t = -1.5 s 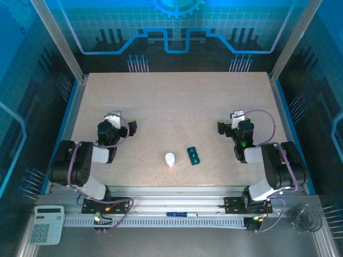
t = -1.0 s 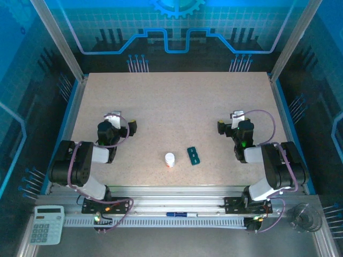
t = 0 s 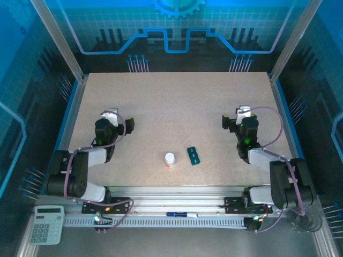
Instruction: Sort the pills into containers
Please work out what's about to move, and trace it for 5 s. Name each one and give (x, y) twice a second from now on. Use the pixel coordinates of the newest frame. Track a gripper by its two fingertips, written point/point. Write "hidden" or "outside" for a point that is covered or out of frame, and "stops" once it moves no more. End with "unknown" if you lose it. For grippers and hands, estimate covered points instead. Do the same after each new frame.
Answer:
white-capped pill bottle: (170, 160) (170, 160) (170, 160) (170, 160) (170, 160) (170, 158) (170, 154) hidden (168, 135) stops
robot's left gripper: (112, 118)/(130, 119) (110, 112)/(127, 109) (118, 119)/(134, 113) (122, 116)/(138, 111) (124, 117)/(140, 111) (124, 117)/(140, 111) (125, 115)/(140, 110) (126, 115)/(142, 109) (127, 115)/(142, 109) (127, 117)/(142, 112) (132, 121)/(146, 114)
robot's right gripper: (227, 115)/(246, 114) (225, 109)/(242, 113) (186, 141)/(201, 133) (178, 169)/(190, 154) (174, 171)/(185, 157) (171, 166)/(178, 156) (168, 157)/(175, 149) (162, 138)/(170, 132) (159, 134)/(171, 127) (173, 134)/(187, 126) (190, 150)/(206, 145)

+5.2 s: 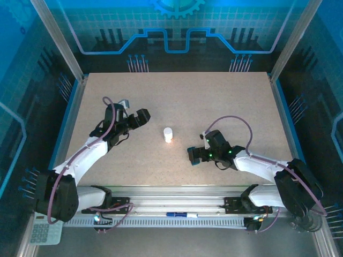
teal pill organizer: (193, 156) (193, 156) (193, 156) (191, 155) (189, 156) (187, 157) (187, 159) (189, 161) (189, 161) (188, 159) (189, 155)
robot's right gripper: (191, 154)/(207, 151) (191, 158)/(206, 156) (188, 158)/(204, 156) (176, 165)/(191, 162) (179, 154)/(196, 150) (180, 144)/(197, 140) (191, 149)/(209, 145) (199, 150)/(216, 146) (189, 165)/(204, 155) (186, 167)/(200, 154) (185, 156)/(200, 145)

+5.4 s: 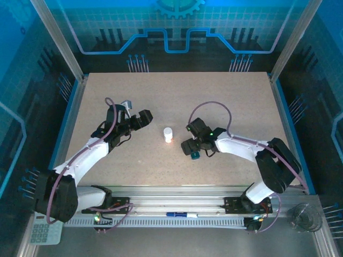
teal pill organizer: (193, 150) (193, 150) (193, 150) (193, 150) (193, 150) (192, 140) (190, 127) (189, 127) (188, 127) (188, 127) (190, 129)
robot's left gripper: (136, 122)/(150, 116) (137, 123)/(150, 116) (137, 123)/(151, 116) (138, 123)/(152, 117) (138, 123)/(152, 117) (145, 121)/(157, 113) (167, 117)/(177, 111) (176, 122)/(186, 116) (180, 121)/(189, 115) (182, 119)/(191, 114) (185, 119)/(194, 113)
robot's right gripper: (187, 147)/(203, 140) (192, 147)/(209, 144) (191, 153)/(204, 150) (189, 157)/(201, 153) (191, 156)/(198, 153) (194, 141)/(200, 139) (188, 133)/(193, 131) (185, 130)/(191, 129) stops

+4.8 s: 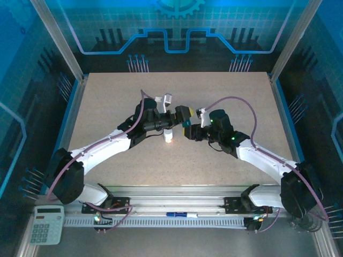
teal pill organizer: (188, 127) (192, 133) (196, 139) (197, 145) (194, 150) (194, 151) (197, 149) stops
robot's left gripper: (183, 119)/(192, 114) (188, 118)/(197, 112) (173, 111)/(185, 107) (165, 117)/(179, 114) (164, 120)/(178, 117) (163, 122)/(178, 119) (163, 121)/(179, 121) (167, 119)/(184, 124) (176, 127)/(190, 141) (180, 133)/(190, 149) (182, 133)/(191, 149)
robot's right gripper: (184, 130)/(189, 129) (183, 131)/(188, 131) (191, 143)/(197, 142) (195, 150)/(201, 149) (191, 159)/(198, 156) (190, 159)/(203, 153) (200, 154)/(215, 152) (203, 145)/(218, 145) (203, 146)/(217, 147) stops

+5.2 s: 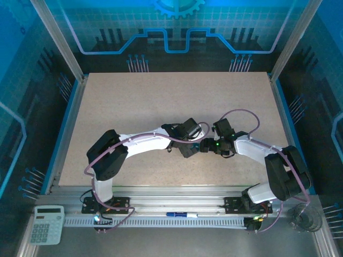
robot's left gripper: (182, 134)/(191, 150) (182, 134)/(191, 150) (181, 137)/(190, 153) (178, 134)/(188, 150) (180, 129)/(190, 144) (181, 128)/(191, 143) (181, 133)/(191, 148) (181, 137)/(190, 152) (183, 131)/(192, 147) (182, 126)/(192, 141) (185, 123)/(194, 138)

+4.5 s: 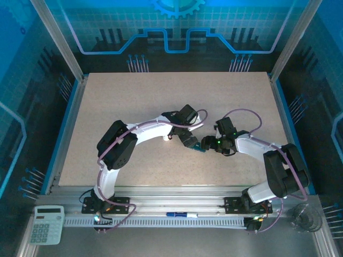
robot's left gripper: (182, 126)/(192, 141) (185, 123)/(194, 138) (185, 120)/(196, 133) (173, 103)/(190, 111) (153, 97)/(171, 99) (150, 103)/(167, 103) (153, 101)/(170, 100) (152, 104)/(168, 101) (133, 107)/(146, 98) (129, 106)/(141, 97) (130, 107)/(142, 98)
robot's right gripper: (204, 146)/(217, 149) (203, 146)/(217, 149) (203, 145)/(216, 148) (199, 143)/(213, 145) (198, 144)/(211, 147) (195, 144)/(207, 147) (190, 138)/(203, 142) (191, 135)/(204, 138) (170, 119)/(184, 116) (161, 129)/(174, 123) (162, 132)/(173, 126)

